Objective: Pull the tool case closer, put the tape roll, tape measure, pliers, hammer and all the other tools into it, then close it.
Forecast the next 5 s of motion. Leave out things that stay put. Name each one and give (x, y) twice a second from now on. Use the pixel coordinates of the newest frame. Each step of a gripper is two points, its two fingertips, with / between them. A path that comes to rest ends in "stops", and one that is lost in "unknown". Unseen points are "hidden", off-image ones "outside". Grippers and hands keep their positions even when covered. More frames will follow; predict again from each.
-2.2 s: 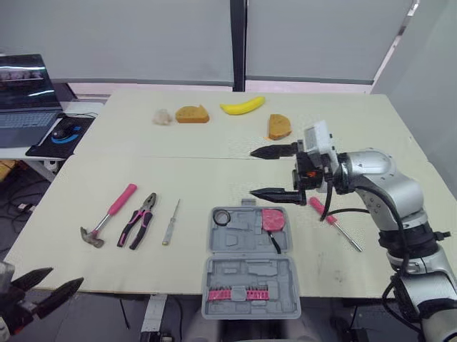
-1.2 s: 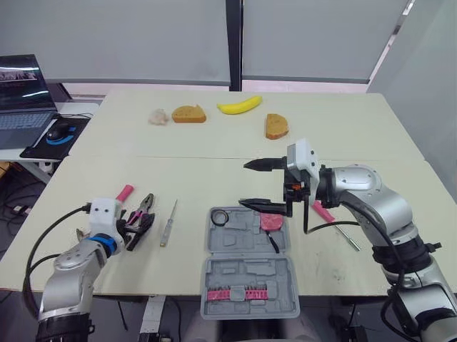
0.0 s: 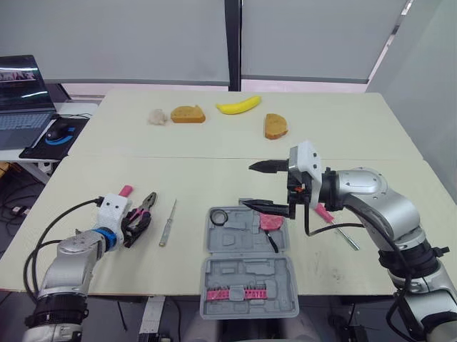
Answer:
pink and black pliers: (137, 219) (175, 197) (199, 205) (223, 212) (246, 219) (246, 232) (244, 242) (239, 237) (236, 238) stops
left gripper: (138, 209)/(151, 215) (179, 187)/(182, 207) (204, 196)/(208, 213) (229, 206)/(233, 219) (255, 215)/(258, 226) (215, 199)/(217, 236) (187, 226)/(184, 265) (189, 220)/(187, 259) (190, 220)/(188, 259) (190, 220)/(188, 259) (190, 217)/(187, 255)
right gripper: (248, 167)/(243, 202) (271, 187)/(269, 222) (268, 195)/(267, 223) (265, 202)/(265, 223) (262, 209)/(263, 223) (264, 227)/(264, 236) (258, 237)/(258, 245) (254, 233)/(254, 241) (251, 234)/(251, 242) (251, 234)/(251, 242) (239, 230)/(239, 235)

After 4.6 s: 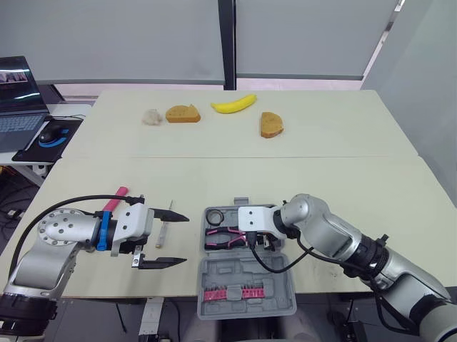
pink and black pliers: (236, 239) (236, 239) (236, 239) (236, 239) (236, 239) (236, 239) (236, 239) (236, 239) (236, 239) (239, 233) (245, 225)
grey tool case: (248, 263) (248, 263) (248, 263) (248, 263) (248, 263) (248, 263) (248, 263) (248, 263) (248, 263) (250, 257) (254, 247)
left gripper: (190, 220)/(188, 259) (190, 216)/(187, 254) (191, 215)/(189, 254) (192, 216)/(191, 255) (162, 211)/(166, 245) (85, 195)/(102, 219) (36, 189)/(60, 206) (101, 204)/(116, 228) (174, 233)/(179, 246) (199, 242)/(200, 245) (210, 234)/(212, 236)
right gripper: (251, 234)/(251, 242) (236, 229)/(236, 234) (237, 221)/(236, 231) (239, 229)/(238, 233) (270, 221)/(268, 230) (348, 200)/(340, 220) (394, 192)/(384, 219) (356, 208)/(349, 236) (312, 229)/(310, 244) (298, 236)/(298, 241) (296, 232)/(296, 236)

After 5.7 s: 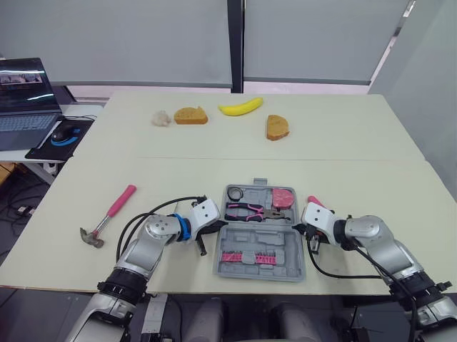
left gripper: (226, 222)/(228, 224) (224, 219)/(225, 221) (222, 218)/(224, 220) (221, 217)/(222, 220) (209, 208)/(210, 210) (136, 187)/(147, 196) (82, 188)/(102, 196) (37, 194)/(64, 201) (58, 207)/(87, 216) (97, 223)/(125, 233) (135, 238)/(163, 249)
right gripper: (292, 227)/(293, 229) (288, 221)/(289, 223) (287, 220)/(287, 222) (285, 220)/(286, 222) (297, 210)/(297, 213) (359, 185)/(351, 197) (394, 186)/(380, 201) (418, 194)/(400, 210) (375, 191)/(362, 214) (316, 185)/(310, 216) (257, 180)/(258, 217)

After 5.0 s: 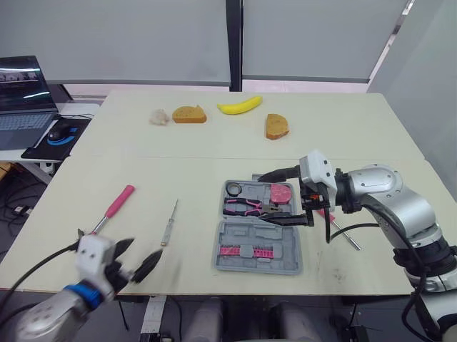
clear tester screwdriver: (167, 225) (167, 225) (167, 225) (167, 225) (195, 226) (223, 226) (246, 227) stops
left gripper: (135, 238)/(163, 249) (146, 233)/(166, 240) (156, 227)/(169, 231) (167, 222)/(171, 222) (196, 223)/(200, 224) (226, 225)/(228, 227) (249, 226)/(250, 230) (248, 227)/(249, 231) (248, 227)/(249, 230) (249, 225)/(251, 229) (250, 223)/(252, 227)
right gripper: (257, 180)/(258, 217) (258, 176)/(256, 214) (259, 173)/(255, 210) (260, 170)/(253, 207) (270, 180)/(263, 215) (279, 189)/(272, 223) (287, 196)/(279, 230) (286, 195)/(278, 229) stops

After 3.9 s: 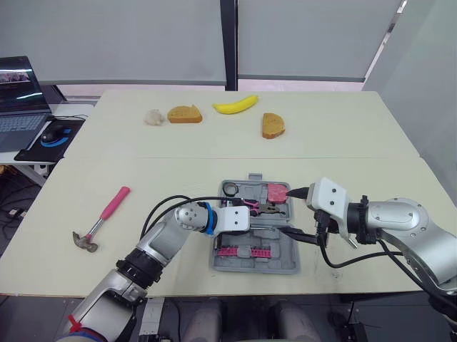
left gripper: (248, 227)/(249, 231) (249, 225)/(250, 229) (250, 223)/(251, 227) (231, 214)/(236, 220) (183, 195)/(195, 206) (135, 175)/(154, 191) (87, 182)/(112, 194) (49, 193)/(79, 199) (69, 169)/(97, 179) (139, 156)/(160, 176) (150, 169)/(170, 191)
right gripper: (286, 194)/(278, 228) (286, 193)/(277, 227) (286, 192)/(277, 226) (299, 189)/(289, 221) (332, 183)/(319, 211) (365, 177)/(348, 201) (392, 186)/(372, 206) (405, 199)/(385, 218) (389, 206)/(372, 226) (375, 206)/(357, 227) (340, 197)/(326, 223)

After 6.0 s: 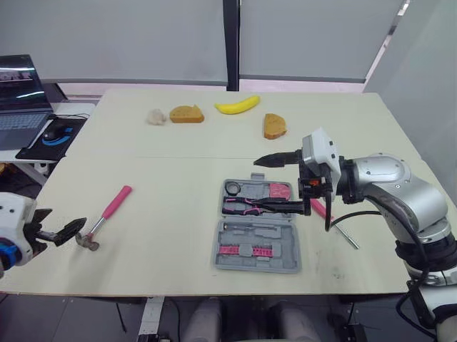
pink-handled hammer: (103, 219) (103, 219) (105, 220) (129, 223) (190, 217) (189, 219) stops
left gripper: (53, 209)/(87, 218) (79, 217)/(98, 222) (103, 223)/(109, 226) (128, 223)/(133, 225) (186, 215)/(193, 218) (179, 217)/(192, 220) (172, 218)/(191, 222) (170, 220)/(193, 217) (171, 223)/(196, 207) (167, 229)/(201, 226) (180, 227)/(187, 230)
right gripper: (253, 163)/(252, 202) (262, 165)/(258, 203) (269, 167)/(262, 204) (269, 170)/(262, 208) (266, 180)/(259, 218) (266, 183)/(260, 220) (267, 185)/(261, 222) (264, 185)/(258, 222) (259, 184)/(252, 221) (262, 185)/(253, 222) (264, 191)/(256, 229)

